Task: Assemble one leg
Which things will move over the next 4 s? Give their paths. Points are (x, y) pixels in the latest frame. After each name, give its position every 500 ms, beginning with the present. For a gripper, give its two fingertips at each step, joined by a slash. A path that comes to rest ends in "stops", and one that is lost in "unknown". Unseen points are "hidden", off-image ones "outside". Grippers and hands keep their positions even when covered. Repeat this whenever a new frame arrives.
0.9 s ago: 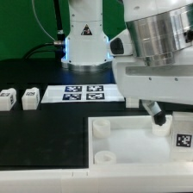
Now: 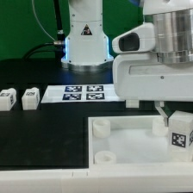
white table leg with marker tags: (182, 137) (179, 136) (179, 136) (179, 136) (179, 136) (179, 136) (176, 136) (174, 136) (171, 137)
white square tabletop with corner sockets: (141, 144) (141, 143) (140, 142) (139, 141) (139, 141) (139, 141) (138, 141) (136, 141) (135, 141)
gripper: (177, 126)/outside (183, 124)/outside (186, 125)/outside (170, 123)/outside (159, 130)/outside (163, 134)/outside (171, 131)/outside (161, 130)/(181, 134) (158, 130)/(183, 135)

